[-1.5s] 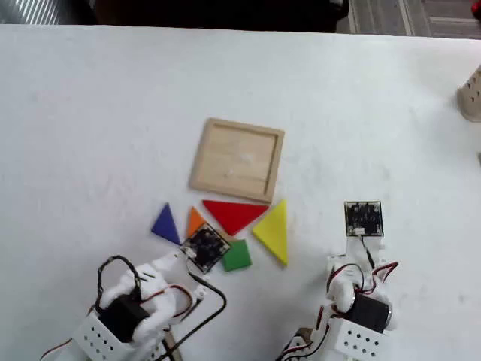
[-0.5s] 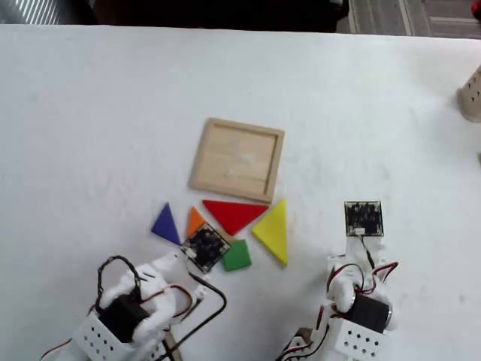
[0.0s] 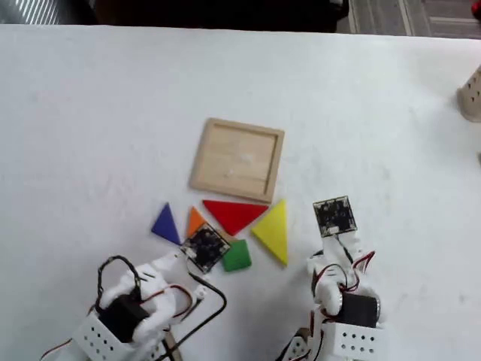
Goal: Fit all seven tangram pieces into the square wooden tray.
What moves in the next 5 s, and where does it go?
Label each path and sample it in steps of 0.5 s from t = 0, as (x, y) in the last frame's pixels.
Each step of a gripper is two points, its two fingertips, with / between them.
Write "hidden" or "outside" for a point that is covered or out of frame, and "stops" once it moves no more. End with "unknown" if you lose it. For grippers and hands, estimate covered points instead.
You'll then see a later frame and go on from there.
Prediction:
left gripper: (183, 265)/(188, 270) (156, 244)/(163, 247) (129, 224)/(138, 225) (130, 216)/(139, 217) (131, 208)/(140, 208) (136, 213)/(151, 214) (142, 222)/(164, 222) (145, 227)/(172, 228) (144, 231)/(178, 232) (138, 231)/(179, 234) (146, 234)/(179, 238)

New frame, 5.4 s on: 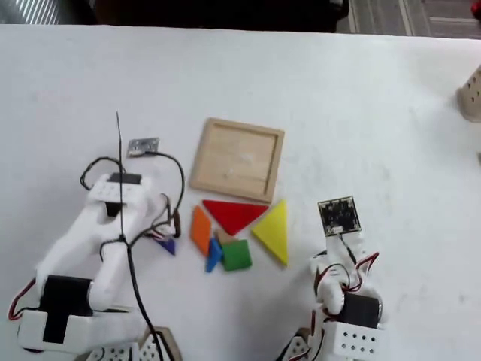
purple triangle: (163, 232) (166, 231) (165, 221) (162, 217) (160, 215) (160, 215) (162, 215) (165, 216) (167, 218) (169, 220) (172, 223)
left gripper: (150, 233)/(177, 236) (156, 229)/(178, 235) (155, 220)/(178, 226) (148, 205)/(189, 213) (146, 207)/(188, 219) (146, 205)/(180, 218) (149, 206)/(181, 218) (156, 210)/(187, 223) (156, 213)/(184, 226) (158, 216)/(182, 229) (161, 220)/(181, 232)

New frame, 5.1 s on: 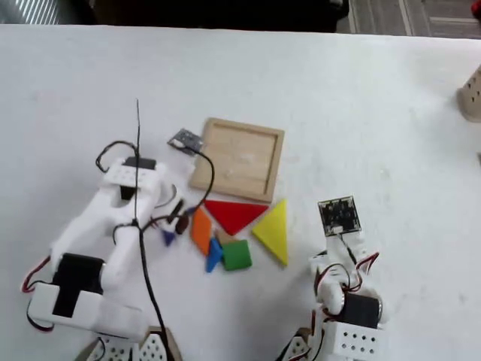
purple triangle: (172, 223) (173, 220) (174, 213) (192, 201) stops
left gripper: (162, 220)/(181, 232) (163, 216)/(181, 229) (165, 209)/(181, 223) (188, 184)/(206, 193) (189, 157)/(213, 168) (182, 176)/(207, 192) (176, 196)/(201, 216) (180, 193)/(201, 209) (182, 193)/(198, 208) (180, 194)/(198, 210) (179, 195)/(199, 213)

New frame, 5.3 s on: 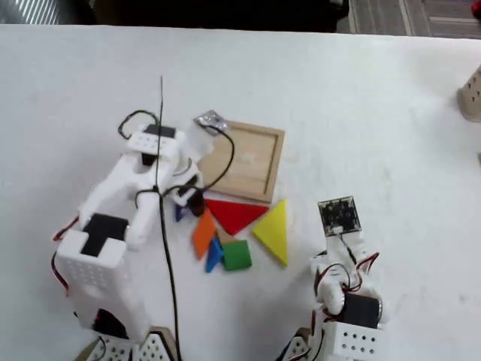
purple triangle: (189, 200) (191, 201) (189, 200) (204, 185) (229, 164) (241, 158) (243, 161) stops
left gripper: (179, 196)/(200, 215) (182, 197)/(197, 213) (180, 196)/(194, 211) (196, 181)/(210, 194) (220, 159)/(235, 171) (215, 158)/(236, 172) (190, 170)/(220, 187) (165, 182)/(201, 199) (139, 195)/(178, 206) (119, 206)/(160, 212) (119, 207)/(161, 213)
right gripper: (330, 247)/(337, 245) (330, 247)/(337, 245) (330, 247)/(337, 245) (330, 247)/(337, 245) (330, 247)/(337, 245) (334, 248)/(341, 246) (340, 249)/(348, 248) (334, 236)/(342, 234) (309, 199)/(318, 198) (285, 170)/(296, 169) (274, 169)/(288, 169)

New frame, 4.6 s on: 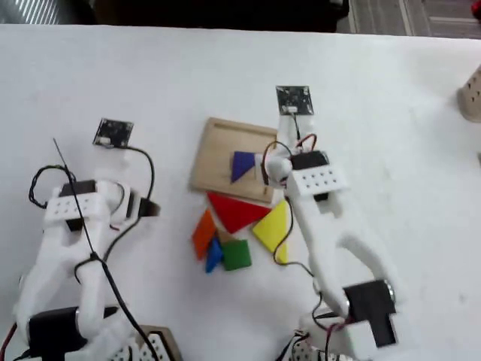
purple triangle: (245, 163) (245, 162) (248, 165) (286, 169) (334, 181) (349, 188) stops
square wooden tray: (237, 160) (237, 159) (240, 161) (277, 166) (324, 177) (340, 183) stops
large yellow triangle: (274, 232) (274, 232) (274, 232) (275, 234) (278, 238) stops
left gripper: (119, 206)/(160, 212) (119, 207)/(161, 213) (120, 208)/(161, 214) (120, 209)/(162, 215) (120, 209)/(162, 215) (120, 209)/(162, 215) (120, 208)/(141, 211) (125, 207)/(134, 209) (129, 207)/(136, 210) (132, 207)/(139, 210) (133, 207)/(141, 210)
right gripper: (281, 170)/(293, 169) (272, 169)/(286, 168) (278, 174)/(289, 173) (312, 173)/(322, 173) (356, 180)/(366, 181) (369, 186)/(380, 188) (362, 194)/(372, 195) (353, 194)/(362, 195) (354, 191)/(363, 193) (357, 188)/(366, 190) (359, 185)/(368, 188)

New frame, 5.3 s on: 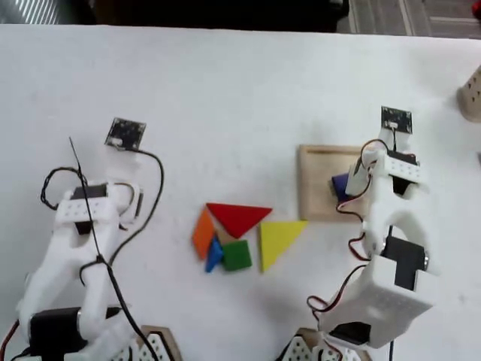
purple triangle: (346, 187) (325, 181) (299, 179) (298, 174) hidden hidden (298, 156) stops
square wooden tray: (340, 183) (338, 183) (316, 182) stops
left gripper: (129, 205)/(136, 208) (127, 205)/(135, 207) (127, 205)/(135, 207) (127, 205)/(135, 207) (127, 205)/(135, 207) (127, 205)/(135, 207) (90, 205)/(98, 204) (74, 201)/(81, 199) stops
right gripper: (358, 184)/(367, 187) (335, 180)/(344, 181) (310, 180)/(319, 181) (302, 181)/(311, 182) (301, 168)/(310, 168) (297, 168)/(306, 168) (254, 202)/(262, 199) (219, 221)/(226, 216) (210, 234)/(216, 228) (207, 246)/(213, 239) (204, 258)/(209, 250)

